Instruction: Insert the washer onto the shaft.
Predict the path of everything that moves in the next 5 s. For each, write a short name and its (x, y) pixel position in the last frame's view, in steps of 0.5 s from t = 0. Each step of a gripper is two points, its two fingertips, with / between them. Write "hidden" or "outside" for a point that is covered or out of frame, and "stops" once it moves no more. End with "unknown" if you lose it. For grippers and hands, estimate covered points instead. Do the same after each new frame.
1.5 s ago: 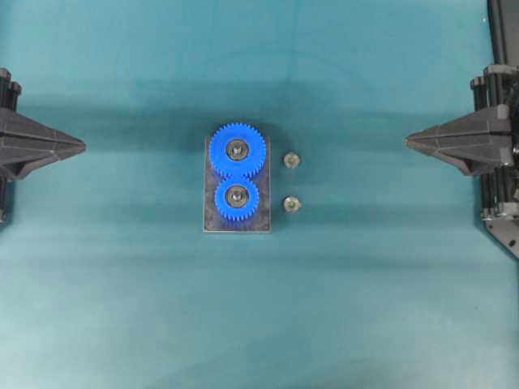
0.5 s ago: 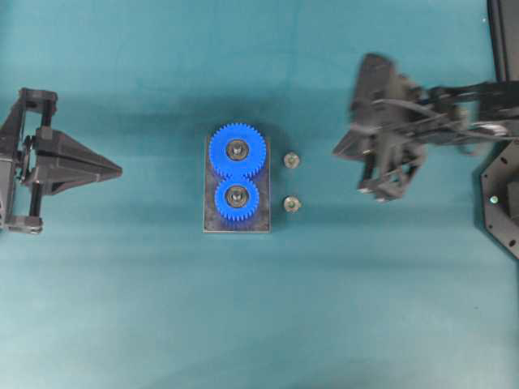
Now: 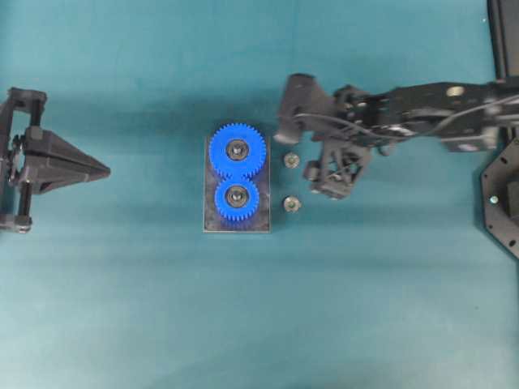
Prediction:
metal washer: (291, 160) (291, 160) (291, 160) (291, 160) hidden hidden hidden hidden hidden hidden (237, 149)
right gripper: (316, 143)/(308, 171) (306, 147)/(299, 170) (295, 151)/(290, 169) (292, 155)/(289, 167) (286, 144)/(283, 155) (257, 143)/(254, 153) (241, 144)/(238, 154) (239, 144)/(236, 154) (239, 143)/(237, 154) (250, 137)/(247, 152) (260, 131)/(257, 150)

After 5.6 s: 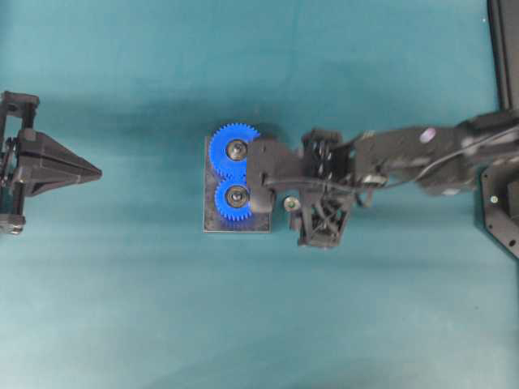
right gripper: (298, 187)/(294, 221) (293, 188)/(289, 221) (292, 198)/(289, 210) (293, 201)/(291, 212) (294, 204)/(293, 215) (287, 204)/(286, 215) (255, 195)/(254, 206) (237, 192)/(236, 202) stops

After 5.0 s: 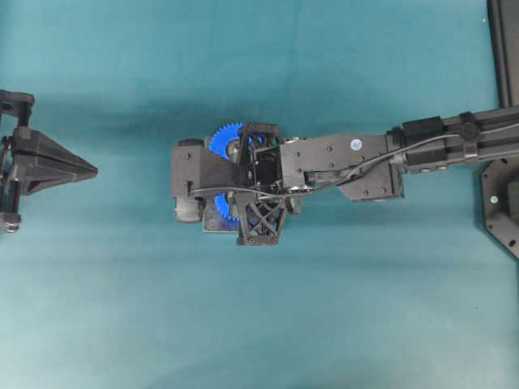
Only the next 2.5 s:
right gripper: (236, 192)/(236, 203) (237, 186)/(237, 213) (246, 182)/(245, 213) (264, 178)/(261, 209) (276, 172)/(273, 202) (283, 169)/(280, 198)

